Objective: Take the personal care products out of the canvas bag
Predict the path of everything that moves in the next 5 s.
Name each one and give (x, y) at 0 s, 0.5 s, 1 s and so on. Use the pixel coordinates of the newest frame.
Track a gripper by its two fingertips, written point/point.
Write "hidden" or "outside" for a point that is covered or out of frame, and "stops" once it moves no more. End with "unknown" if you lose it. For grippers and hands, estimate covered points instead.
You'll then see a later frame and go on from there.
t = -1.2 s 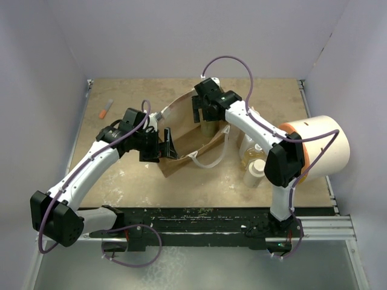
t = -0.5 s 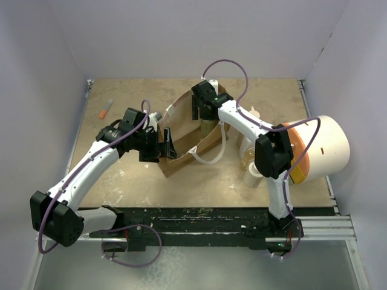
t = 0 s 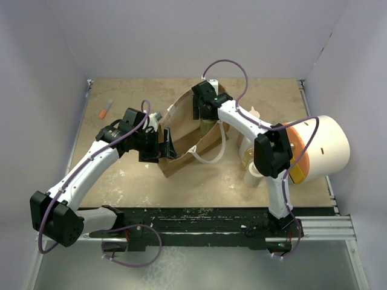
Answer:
green bottle with white cap: (208, 124) (206, 124) (194, 121) (195, 119) (206, 118) (225, 147) (245, 181) (256, 190) stops
robot's left gripper: (159, 161)/(178, 158) (159, 161)/(177, 158) (158, 163)/(177, 160) (157, 163)/(175, 161) (154, 162)/(173, 160) (152, 162)/(171, 159) (152, 160)/(172, 158) stops
robot's right gripper: (200, 117)/(217, 117) (200, 117)/(215, 117) (189, 112)/(204, 113) (186, 109)/(199, 115) (204, 96)/(215, 107) (229, 141)/(243, 144) (240, 170)/(255, 172) (255, 178)/(271, 185) (256, 178)/(270, 187) (256, 178)/(270, 187) (251, 176)/(269, 187)

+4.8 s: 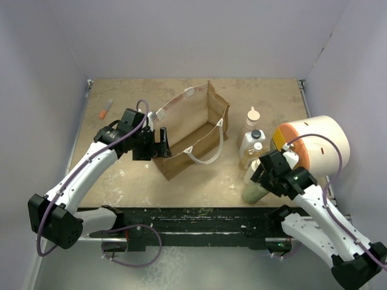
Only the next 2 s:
robot's left gripper: (152, 158)/(171, 156) (151, 158)/(171, 156) (147, 138)/(168, 135) (117, 94)/(144, 93) (89, 87)/(119, 86)
robot's right gripper: (254, 178)/(270, 187) (251, 173)/(271, 185) (256, 156)/(277, 165) (275, 107)/(304, 112) (294, 85)/(323, 90)

